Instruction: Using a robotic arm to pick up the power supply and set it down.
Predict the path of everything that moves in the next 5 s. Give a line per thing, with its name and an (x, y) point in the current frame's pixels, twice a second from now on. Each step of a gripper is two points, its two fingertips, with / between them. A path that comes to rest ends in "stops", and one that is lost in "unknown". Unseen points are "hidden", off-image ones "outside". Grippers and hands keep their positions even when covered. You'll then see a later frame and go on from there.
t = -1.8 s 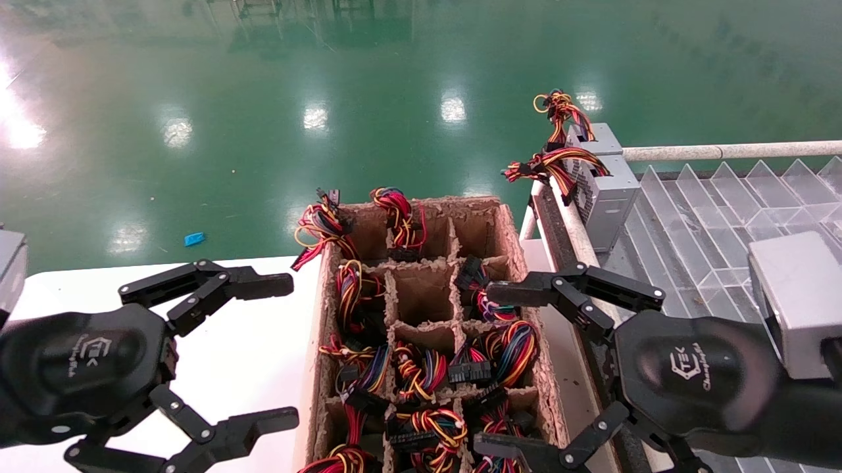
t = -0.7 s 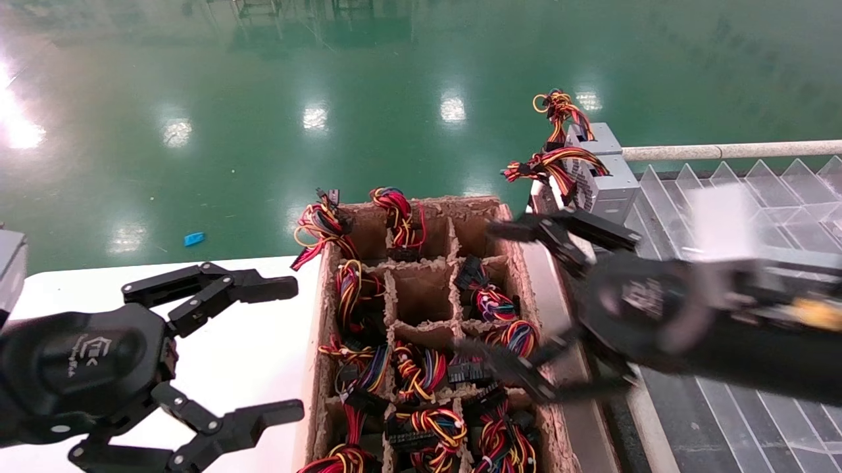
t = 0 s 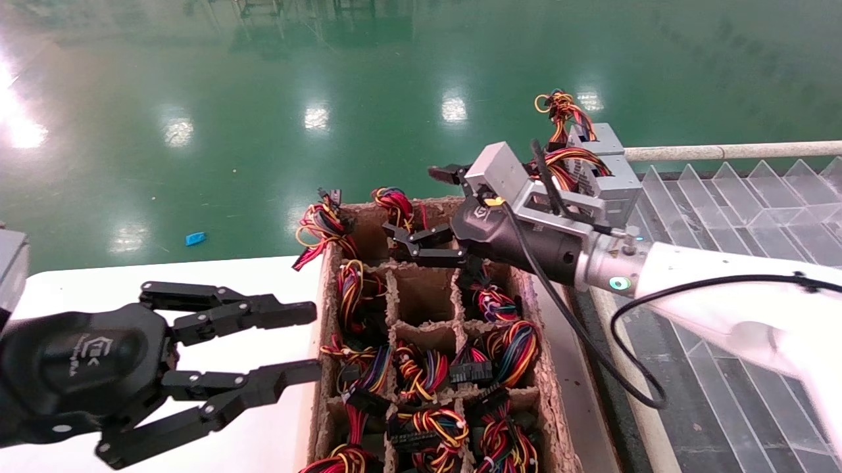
grey power supply with coloured cables: (407, 230) (407, 230) (407, 230) (407, 230) (409, 214) (414, 174) (476, 152) (576, 141) (660, 167) (673, 205) (647, 207)
robot's left gripper: (315, 376)/(311, 310) (319, 350)/(318, 331) stops
robot's right gripper: (396, 229)/(430, 182) (379, 222)/(413, 187) (373, 216)/(397, 193) (378, 214)/(388, 204) (377, 187)/(381, 183) (378, 65)/(382, 59) outside outside outside (729, 71)/(736, 64) (668, 95)/(674, 89)

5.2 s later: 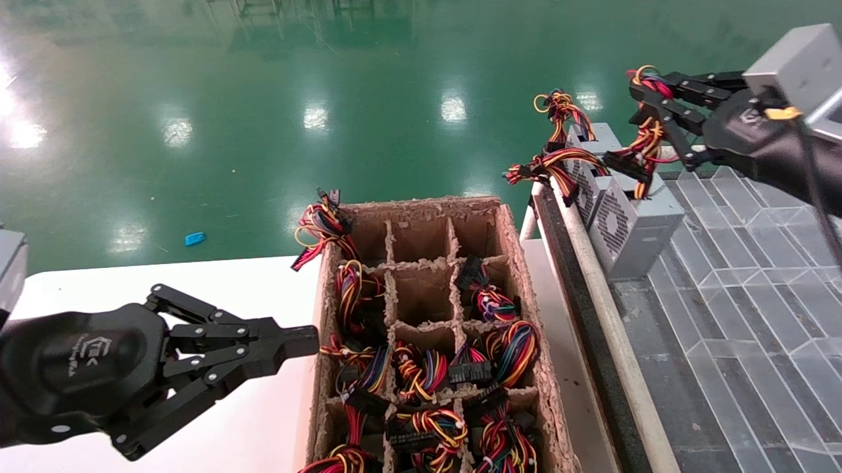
grey power supply with coloured cables: (634, 205) (627, 212) (620, 218) (614, 225) (608, 232) stops
robot's left gripper: (320, 343)/(319, 337) (320, 343)/(319, 337) (320, 343)/(319, 337) (320, 343)/(319, 337) (320, 343)/(319, 337) (320, 345)/(319, 336) (318, 361)/(316, 321) (309, 391)/(305, 299) (297, 413)/(293, 287) stops
robot's right gripper: (649, 98)/(655, 92) (620, 123)/(625, 119) (613, 125)/(620, 119) (597, 106)/(619, 85) (556, 136)/(595, 90) (520, 208)/(558, 149) (498, 283)/(526, 210) (494, 383)/(508, 283) (507, 461)/(507, 331) (505, 451)/(507, 326) (504, 447)/(506, 323)

